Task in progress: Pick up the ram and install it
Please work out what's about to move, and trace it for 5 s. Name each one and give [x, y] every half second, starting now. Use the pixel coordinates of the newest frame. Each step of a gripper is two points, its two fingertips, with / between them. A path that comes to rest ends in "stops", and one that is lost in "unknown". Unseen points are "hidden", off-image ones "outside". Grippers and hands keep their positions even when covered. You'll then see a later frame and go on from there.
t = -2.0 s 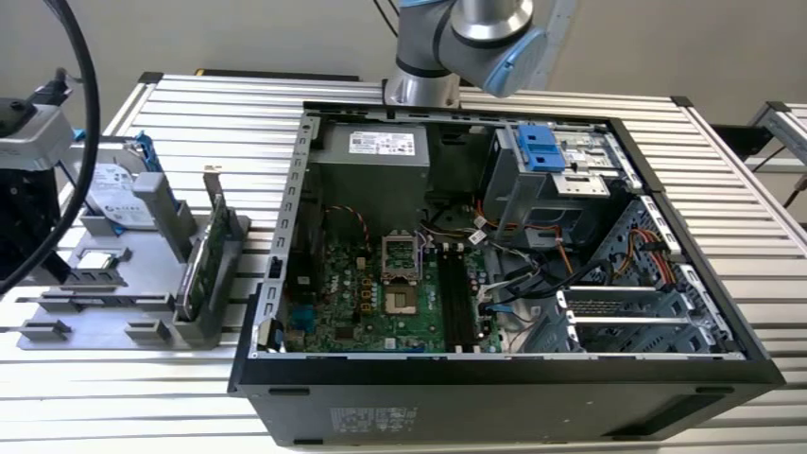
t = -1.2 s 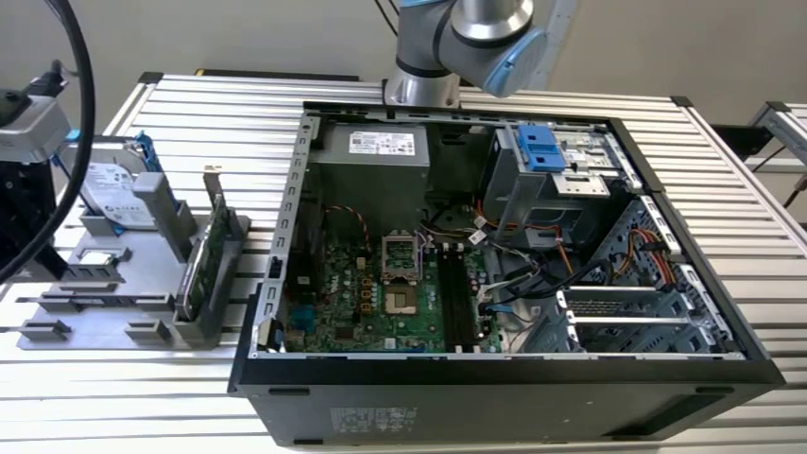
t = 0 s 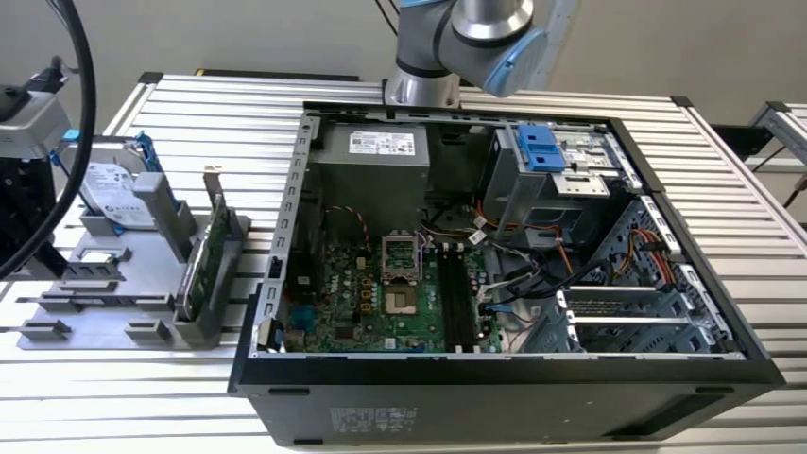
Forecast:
RAM stick: [48, 271] [50, 271] [52, 271] [55, 271] [58, 271] [62, 271] stops
gripper: [54, 277]/[54, 277] [55, 277]/[55, 277] [57, 277]/[57, 277] [58, 277]/[58, 277] [63, 277]/[63, 277] [69, 276]/[69, 276] [71, 276]/[71, 276] [70, 276]/[70, 276] [67, 272]/[67, 272] [67, 272]/[67, 272] [73, 272]/[73, 272]

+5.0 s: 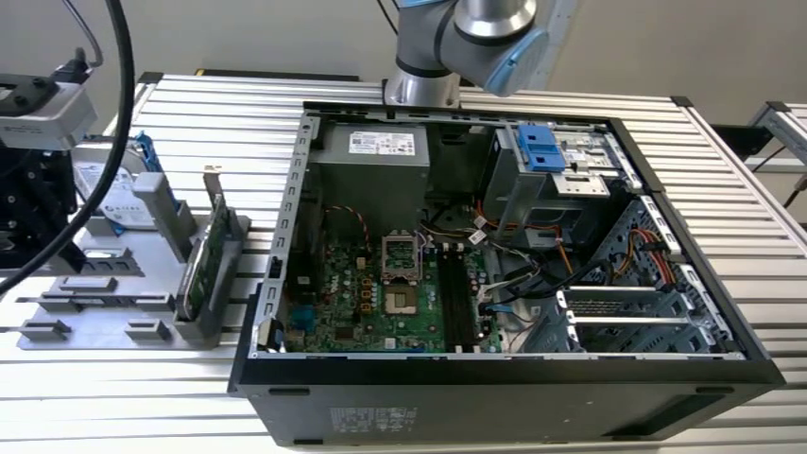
RAM stick: [66, 266] [66, 265] [64, 263] [62, 261] [60, 259] [59, 257] [56, 255] [55, 254] stops
gripper: [73, 272]/[73, 272] [75, 272]/[75, 272] [71, 269]/[71, 269] [69, 266]/[69, 266] [67, 264]/[67, 264] [65, 262]/[65, 262] [63, 260]/[63, 260] [61, 258]/[61, 258] [60, 257]/[60, 257] stops

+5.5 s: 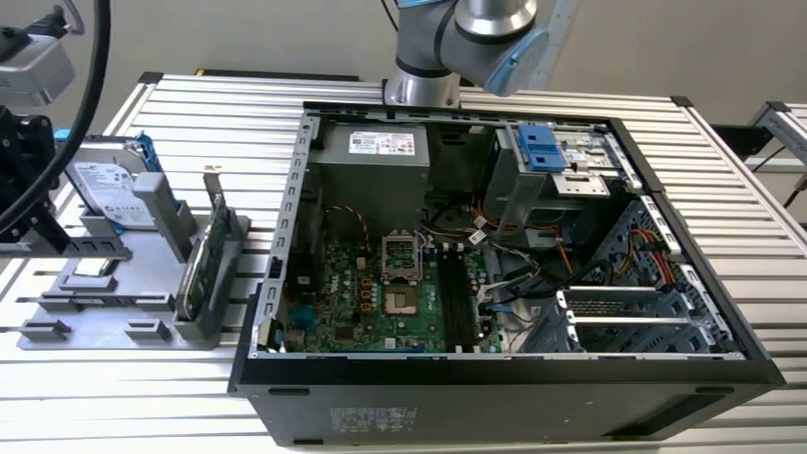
RAM stick: [49, 248] [47, 246] [44, 245] [43, 243] [41, 241] [39, 239] [37, 237] [34, 234] [31, 230] [27, 227] [24, 223]
gripper: [54, 252]/[54, 252] [53, 250]/[53, 250] [51, 249]/[51, 249] [50, 248]/[50, 248] [48, 246]/[48, 246] [46, 244]/[46, 244] [45, 242]/[45, 242] [42, 240]/[42, 240] [40, 237]/[40, 237] [36, 233]/[36, 233] [31, 228]/[31, 228]

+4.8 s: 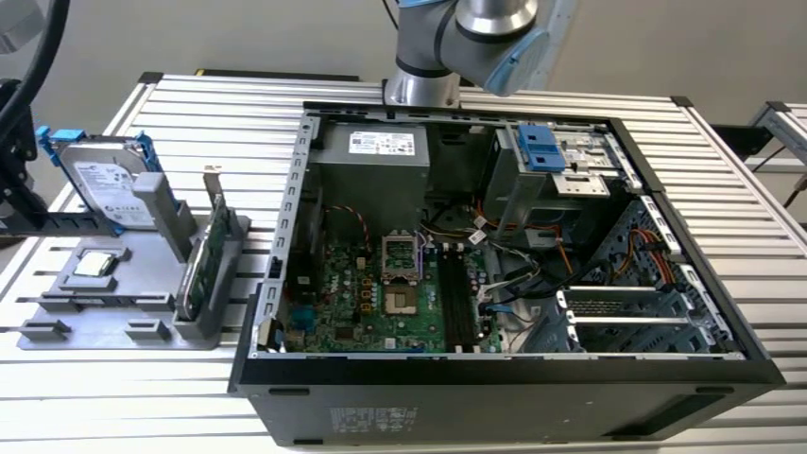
RAM stick: [25, 224] [22, 222] [19, 219] [16, 215] [15, 215] [14, 211] [13, 208] [14, 206] [15, 204] [18, 203] [24, 203]
gripper: [33, 230]/[33, 230] [29, 226]/[29, 226] [26, 223]/[26, 223] [23, 220]/[23, 220] [22, 219]/[22, 219] [21, 218]/[21, 218] [14, 211]/[14, 211] [11, 208]/[11, 208] [13, 207]/[13, 207] [21, 207]/[21, 207] [29, 207]/[29, 207]

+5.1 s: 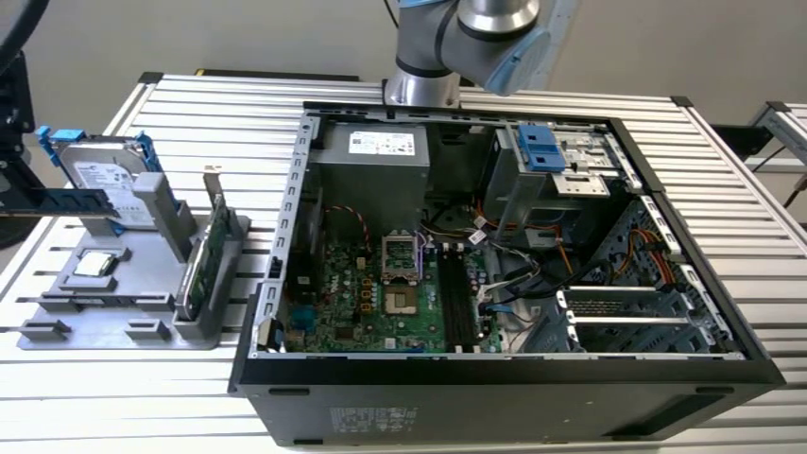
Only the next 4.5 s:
RAM stick: [25, 203] [31, 203] [36, 203] [40, 203] [44, 203] [49, 203] [54, 203] [56, 202] [53, 197] [50, 193]
gripper: [30, 207]/[30, 207] [36, 207]/[36, 207] [42, 207]/[42, 207] [46, 207]/[46, 207] [50, 207]/[50, 207] [54, 207]/[54, 207] [61, 207]/[61, 207] [65, 207]/[65, 207] [62, 202]/[62, 202] [57, 197]/[57, 197]

